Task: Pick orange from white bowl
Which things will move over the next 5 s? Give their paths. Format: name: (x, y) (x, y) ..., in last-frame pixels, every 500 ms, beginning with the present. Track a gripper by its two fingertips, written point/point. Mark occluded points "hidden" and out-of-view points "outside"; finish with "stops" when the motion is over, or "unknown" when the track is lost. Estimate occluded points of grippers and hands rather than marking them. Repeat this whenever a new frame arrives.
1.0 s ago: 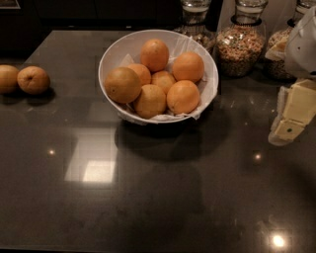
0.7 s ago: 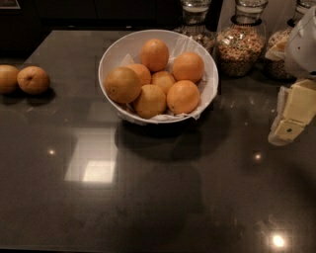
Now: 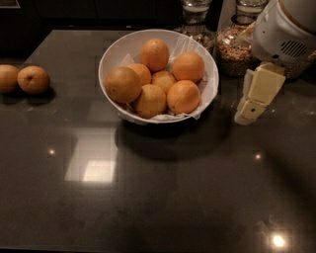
robot gripper: (241, 121)/(238, 43) (222, 107)/(220, 31) (204, 93)/(202, 20) (181, 94)/(184, 21) (150, 88)/(152, 19) (146, 91)/(148, 29) (142, 94)/(144, 38) (137, 96)/(139, 45) (130, 95)/(131, 49) (127, 96)/(125, 52) (127, 96)/(123, 55)

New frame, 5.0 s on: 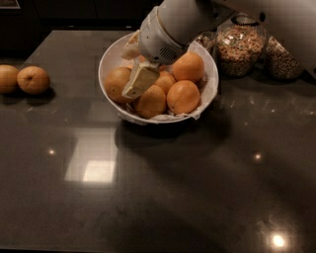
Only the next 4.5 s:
orange: (122, 85) (122, 85) (122, 85) (122, 85) (122, 85) (121, 85) (121, 85) (121, 85) (121, 85) (133, 81)
robot gripper: (127, 96)/(123, 55) (126, 97)/(122, 61) (124, 99)/(120, 63) (122, 101)/(117, 65) (120, 103)/(115, 67) (119, 104)/(114, 68) (118, 104)/(114, 69) (118, 104)/(115, 69) (118, 105)/(115, 69) (131, 103)/(126, 64)

